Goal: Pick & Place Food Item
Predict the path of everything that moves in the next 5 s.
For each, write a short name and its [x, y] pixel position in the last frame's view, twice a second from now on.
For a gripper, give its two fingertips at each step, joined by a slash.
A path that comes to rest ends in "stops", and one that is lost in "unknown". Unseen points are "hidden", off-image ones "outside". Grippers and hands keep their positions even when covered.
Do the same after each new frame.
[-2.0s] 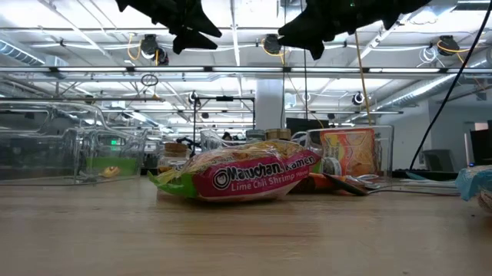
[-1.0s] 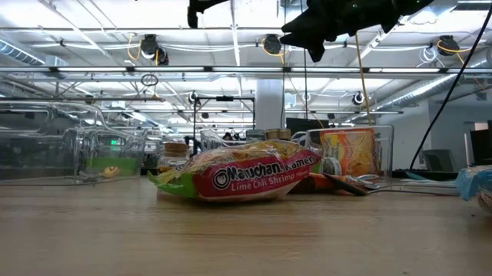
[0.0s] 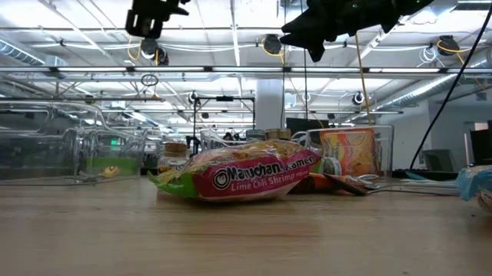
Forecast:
robot's left gripper: [190, 15]/outside outside [200, 48]/[200, 34] [180, 72]/[181, 58] [170, 78]/[173, 56] [192, 82]/[200, 63] [166, 123]/[164, 107] [177, 140]/[168, 131] [181, 161]/[178, 153] [187, 166]/[187, 159] [183, 171]/[183, 168]
robot's right gripper: [282, 30]/[281, 40] [282, 31]/[281, 40] [282, 32]/[281, 40] [296, 47]/[295, 55] [318, 53]/[317, 61] [328, 48]/[326, 58] [328, 48]/[326, 58] [327, 50]/[325, 59] stops

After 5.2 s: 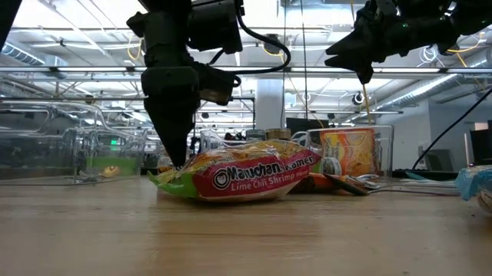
small glass jar with cork lid: [174, 166] [186, 138] [202, 100] [220, 36] [214, 21] [216, 55] [220, 97] [227, 114] [231, 127] [224, 143] hidden
robot's left gripper: [182, 171]/[183, 168] [178, 170]/[179, 166] [188, 131]/[189, 122] [219, 45]/[223, 31] [212, 21]/[217, 7] [216, 56]/[222, 48] [217, 101]/[224, 96] [226, 114]/[230, 112] [230, 122]/[233, 120] [223, 138]/[226, 136] [227, 149]/[231, 148]
robot's right gripper: [326, 52]/[325, 62] [326, 52]/[325, 62] [326, 52]/[325, 62] [325, 48]/[324, 58] [325, 48]/[324, 58] [325, 48]/[324, 59] [324, 51]/[324, 61] [323, 55]/[323, 65] [319, 62]/[320, 72] stops

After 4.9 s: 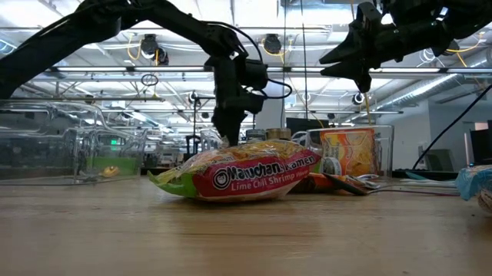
robot's left gripper: [228, 147]/[232, 145] [229, 151]/[233, 150] [228, 156]/[232, 156] [227, 164]/[231, 163] [225, 164]/[233, 163] [229, 155]/[239, 153] [230, 123]/[237, 116] [236, 99]/[238, 90] [242, 127]/[244, 123] [223, 150]/[226, 149] [256, 96]/[260, 90]

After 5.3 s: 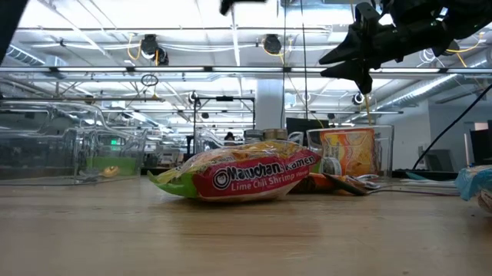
robot's left gripper: [268, 2]/outside outside [235, 17]/[237, 3] [241, 21]/[243, 8] [242, 14]/outside [243, 11]/outside [243, 12]/outside [242, 19]/outside [242, 23]/outside stops
robot's right gripper: [319, 63]/[320, 73] [320, 61]/[321, 72] [319, 63]/[321, 74] [315, 54]/[317, 65] outside/[290, 12] outside [375, 56]/[382, 65] [416, 118]/[425, 118] [461, 152]/[469, 147] [461, 173]/[467, 168] [459, 179]/[466, 174]

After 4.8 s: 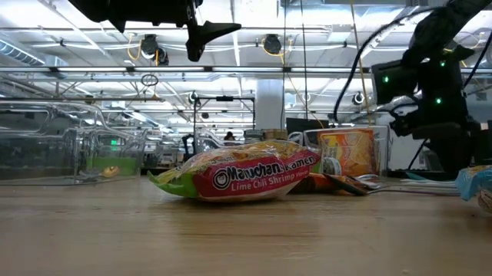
teal measuring spoon: [430, 179] [430, 179] [427, 178] [427, 176] [421, 159] [374, 112] [335, 69] [304, 44] [271, 37] [251, 26] [234, 18]
robot's left gripper: [242, 26]/outside [242, 26]/outside [242, 26]/outside [242, 26]/outside [242, 26]/outside [242, 25]/outside [242, 24]/outside [240, 36]/[244, 3] [231, 30]/[240, 10] [225, 35]/[236, 20] [229, 43]/[240, 32]
robot's right gripper: [463, 179]/[469, 174] [458, 184]/[464, 179] [464, 186]/[466, 185] [462, 181]/[462, 181] [440, 163]/[441, 164] [362, 113]/[363, 114] [327, 64]/[328, 66] [305, 40]/[306, 42] [267, 28]/[268, 29] [245, 18]/[245, 19] [244, 15]/[244, 16]

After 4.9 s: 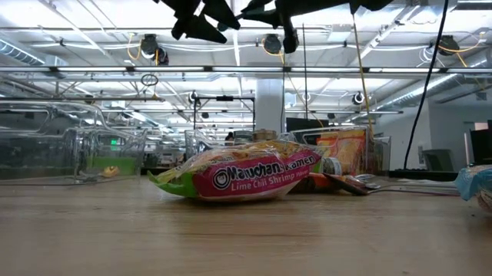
teal measuring spoon: [234, 18] [234, 21] [234, 22] [237, 12] [200, 10] [154, 33] [135, 67] [113, 103] [108, 127] [111, 145] [109, 154]
robot's left gripper: [228, 42]/[241, 28] [234, 40]/[238, 35] [234, 40]/[235, 39] [236, 33]/[237, 33] [203, 26]/[203, 25] [146, 48]/[146, 47] [114, 78]/[115, 77] [93, 109]/[94, 109] [83, 130]/[84, 130] [90, 148]/[91, 148] [85, 156]/[87, 156]
robot's right gripper: [244, 15]/[244, 16] [244, 17]/[244, 19] [243, 15]/[244, 19] [239, 1]/[242, 16] outside/[242, 10] outside/[242, 12] outside/[245, 17] outside/[266, 4] [299, 12]/[296, 33] [311, 19]/[308, 39] [311, 20]/[309, 38]

